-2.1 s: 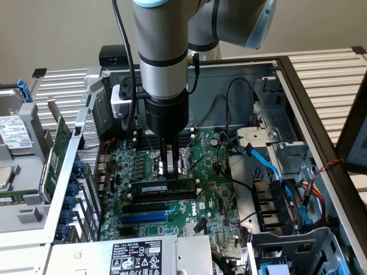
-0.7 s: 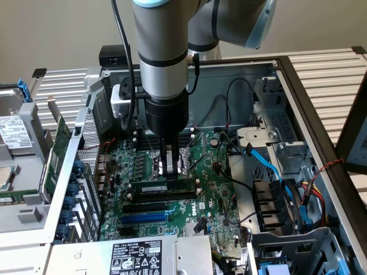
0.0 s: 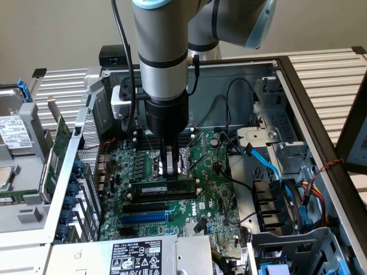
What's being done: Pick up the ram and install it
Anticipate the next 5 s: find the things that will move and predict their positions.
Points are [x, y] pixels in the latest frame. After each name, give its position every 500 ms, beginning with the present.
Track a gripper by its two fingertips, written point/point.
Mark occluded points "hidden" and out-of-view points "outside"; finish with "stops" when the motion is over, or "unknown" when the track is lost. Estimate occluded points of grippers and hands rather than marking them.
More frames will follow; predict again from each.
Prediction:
black two-finger gripper: [171, 190]/[171, 187] [171, 190]/[171, 187] [171, 191]/[171, 188] [171, 192]/[171, 189] [171, 193]/[171, 187] [170, 190]/[170, 185] [170, 187]/[170, 183] [169, 185]/[169, 182] [169, 183]/[169, 181] stops

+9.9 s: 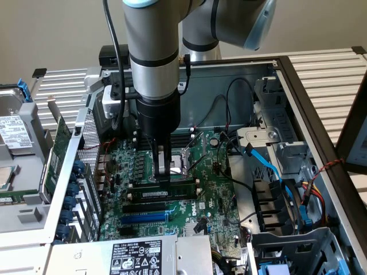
black two-finger gripper: [165, 188]/[165, 186] [165, 188]/[165, 186] [165, 189]/[165, 187] [165, 190]/[165, 187] [164, 186]/[164, 184] [164, 181]/[164, 179] [163, 175]/[163, 173] stops

